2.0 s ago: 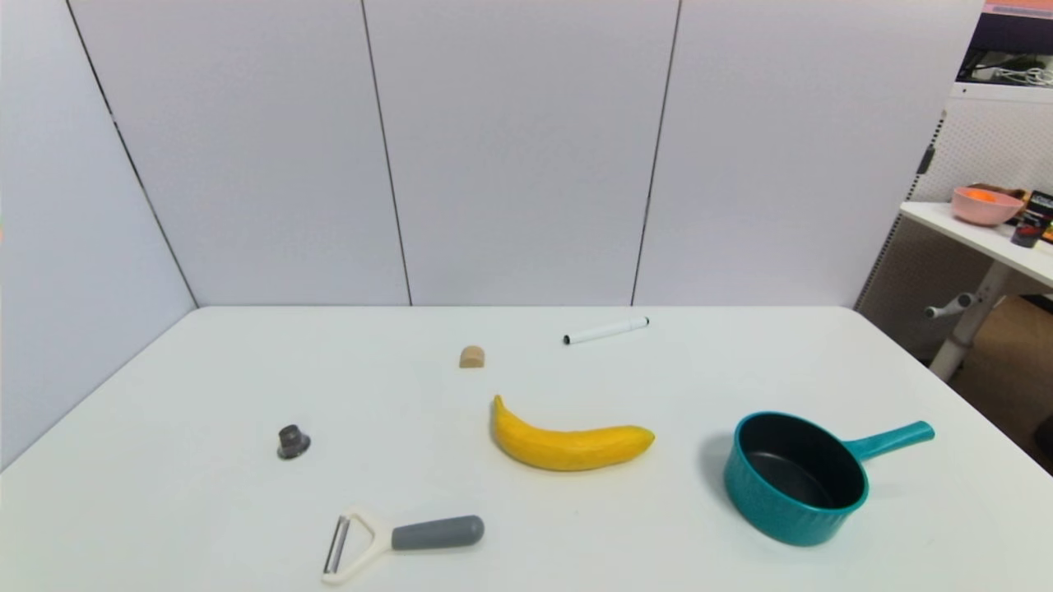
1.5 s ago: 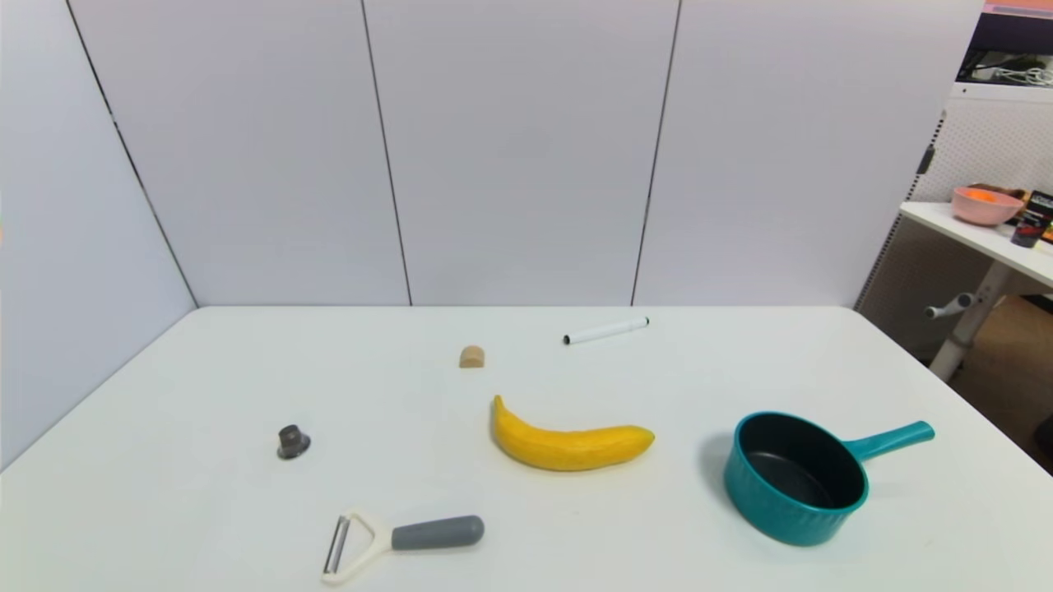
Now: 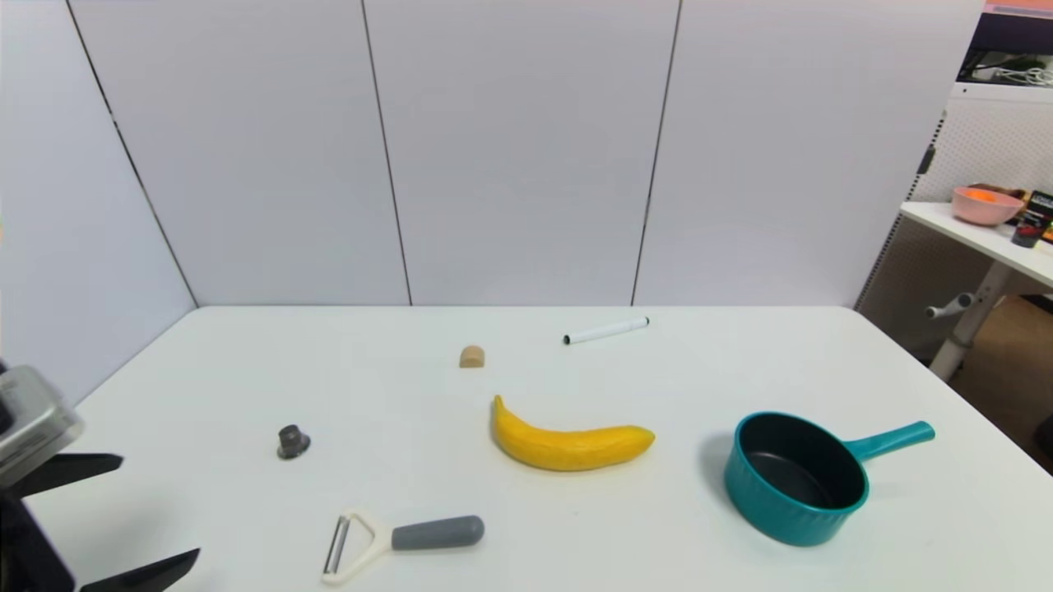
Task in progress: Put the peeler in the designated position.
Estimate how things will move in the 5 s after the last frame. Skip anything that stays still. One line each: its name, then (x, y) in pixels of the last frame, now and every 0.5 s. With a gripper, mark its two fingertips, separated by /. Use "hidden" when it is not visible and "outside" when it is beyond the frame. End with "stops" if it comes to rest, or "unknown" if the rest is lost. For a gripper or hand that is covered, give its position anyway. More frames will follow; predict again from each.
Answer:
robot's left gripper: (103, 472)/(181, 566) (355, 381)/(386, 474) (418, 423)/(436, 522) (429, 462)/(441, 567) (428, 478)/(438, 584) (429, 480)/(439, 584) (425, 492)/outside (427, 494)/outside (430, 492)/outside (430, 494)/outside (433, 502)/(439, 581)

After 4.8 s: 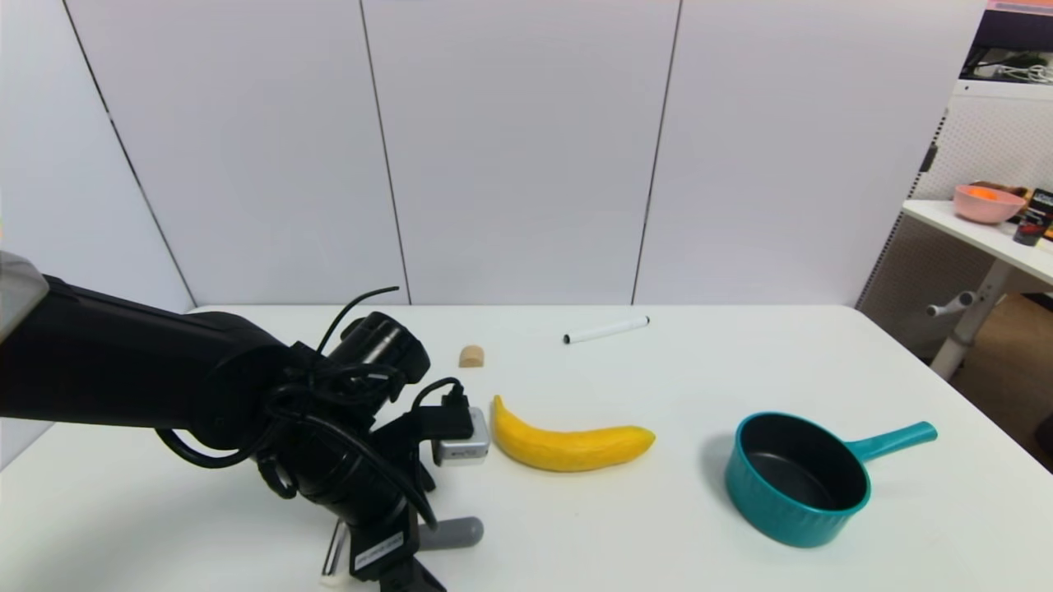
white peeler with gray handle: (403, 541) (403, 541) (415, 524) (479, 415) (577, 331) (663, 325) (682, 347) (685, 373) (688, 396) stops
robot's left gripper: (431, 492)/outside (435, 517)/(438, 563) (436, 530)/(437, 547) (504, 397)/(507, 410) (596, 308)/(601, 319) (677, 309)/(684, 320) (722, 337)/(730, 347) (722, 346)/(733, 362) (711, 328)/(744, 377) (642, 281)/(677, 341) (440, 318)/(477, 398)

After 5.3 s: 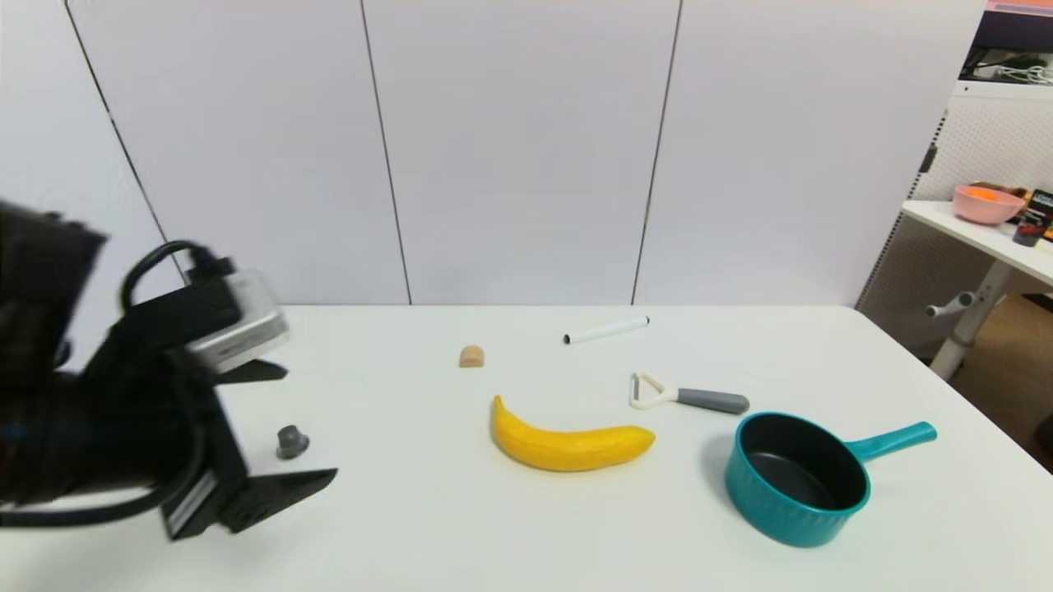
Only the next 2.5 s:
robot's left gripper: (286, 374)/(334, 471) (32, 527)/outside outside outside stops

